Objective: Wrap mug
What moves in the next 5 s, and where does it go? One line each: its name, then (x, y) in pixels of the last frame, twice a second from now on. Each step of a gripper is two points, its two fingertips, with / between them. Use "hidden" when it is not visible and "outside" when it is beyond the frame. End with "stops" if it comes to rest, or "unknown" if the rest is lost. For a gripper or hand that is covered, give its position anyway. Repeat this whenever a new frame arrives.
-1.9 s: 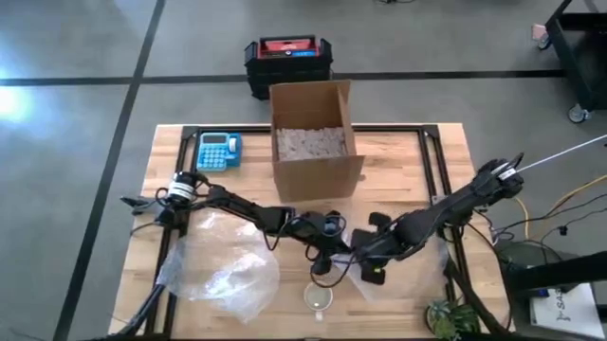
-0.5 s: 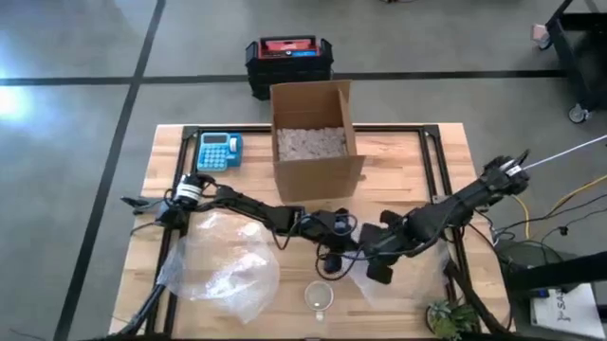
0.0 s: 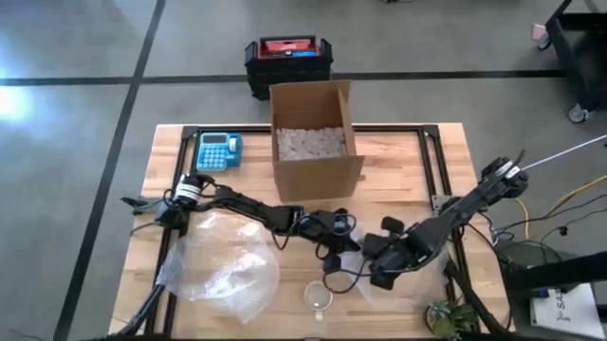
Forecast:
left gripper: (359, 249)/(360, 245) (352, 247)/(353, 242) (344, 245)/(346, 238) (340, 243)/(342, 235) (342, 242)/(343, 234) (343, 243)/(346, 234) (349, 247)/(353, 239) (356, 243)/(359, 238) stops
right gripper: (361, 260)/(362, 244) (351, 255)/(351, 244) (340, 250)/(340, 243) (335, 246)/(335, 242) (337, 245)/(337, 241) (339, 243)/(339, 240) (340, 243)/(340, 240) (343, 243)/(343, 239) (347, 242)/(347, 239) stops

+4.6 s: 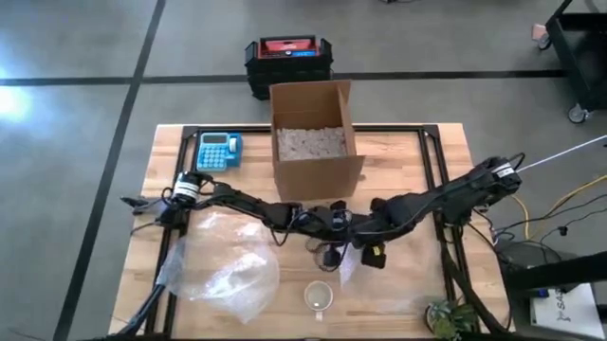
right gripper: (352, 242)/(352, 238) (350, 244)/(351, 238) (349, 246)/(350, 239) (348, 247)/(350, 239) (349, 247)/(351, 236) (350, 247)/(352, 234) (348, 248)/(351, 235) (352, 245)/(355, 230) (376, 253)/(381, 237) (395, 270)/(401, 255) (391, 257)/(395, 249)

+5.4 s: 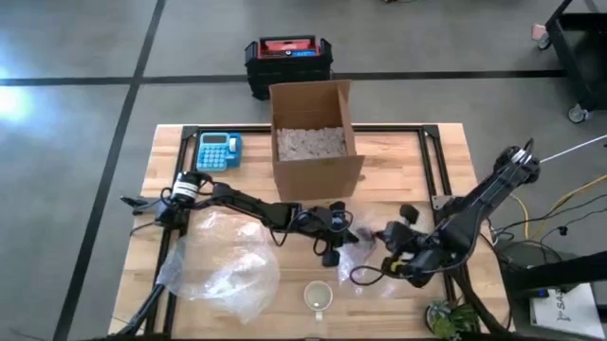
clear bubble wrap sheet: (378, 252) (397, 266) (396, 264) (391, 264) (388, 262) (375, 253) (363, 242) (362, 246) (362, 247) (366, 248) (369, 249)
left gripper: (358, 242)/(359, 238) (358, 242)/(359, 238) (358, 242)/(358, 238) (358, 242)/(358, 238) (358, 242)/(358, 238) (358, 242)/(358, 238) (357, 242)/(358, 238) (356, 230)/(357, 227) (360, 217)/(361, 214) (359, 224)/(360, 221) (358, 231)/(359, 228)
right gripper: (374, 236)/(376, 232) (357, 234)/(360, 227) (377, 246)/(385, 233) (401, 272)/(411, 259) (401, 270)/(406, 262) (388, 245)/(391, 242) (358, 229)/(359, 225) (358, 234)/(359, 230) (356, 234)/(358, 230) (356, 237)/(359, 230) (356, 241)/(361, 230)

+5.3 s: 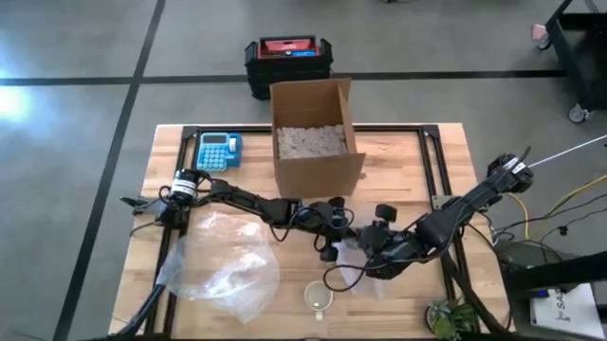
clear bubble wrap sheet: (371, 249) (380, 252) (383, 253) (377, 251) (370, 250) (362, 247) stops
right gripper: (357, 242)/(362, 230) (391, 249)/(400, 237) (403, 256)/(411, 246) (389, 247)/(394, 240) (375, 238)/(378, 234) (358, 236)/(360, 232) (349, 239)/(351, 235) (349, 242)/(351, 237) (355, 240)/(360, 231) (364, 238)/(369, 228) (356, 241)/(359, 234)

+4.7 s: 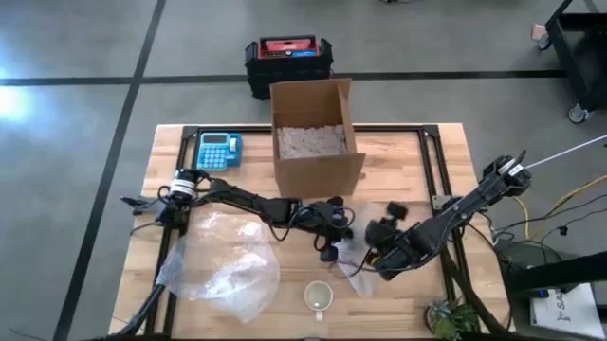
clear bubble wrap sheet: (362, 247) (358, 249) (357, 250) (358, 252) (358, 255) (357, 257) (357, 259) (357, 261) (358, 262) (356, 258) (353, 258)
right gripper: (365, 239)/(370, 229) (350, 242)/(352, 238) (350, 243)/(352, 239) (351, 243)/(353, 238) (350, 245)/(354, 237) (349, 246)/(353, 237) (348, 248)/(351, 240) (355, 253)/(359, 241) (366, 278)/(370, 266) (357, 251)/(358, 247) (350, 246)/(352, 242)

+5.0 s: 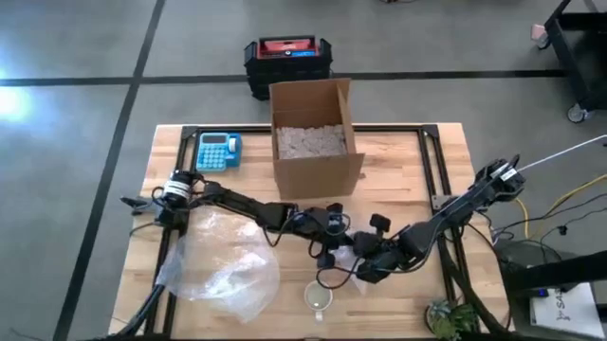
left gripper: (355, 243)/(356, 240) (358, 246)/(359, 242) (359, 246)/(360, 242) (359, 246)/(360, 242) (358, 245)/(359, 241) (356, 244)/(357, 240) (358, 244)/(358, 241) (358, 245)/(359, 241) (358, 245)/(359, 241) (354, 239)/(355, 235) (348, 232)/(349, 228)
right gripper: (350, 246)/(352, 242) (352, 246)/(355, 239) (359, 244)/(363, 234) (358, 244)/(361, 236) (351, 244)/(353, 240) (348, 245)/(350, 241) (348, 247)/(350, 240) (349, 247)/(351, 237) (355, 242)/(357, 230) (352, 243)/(355, 231) (348, 246)/(350, 234)

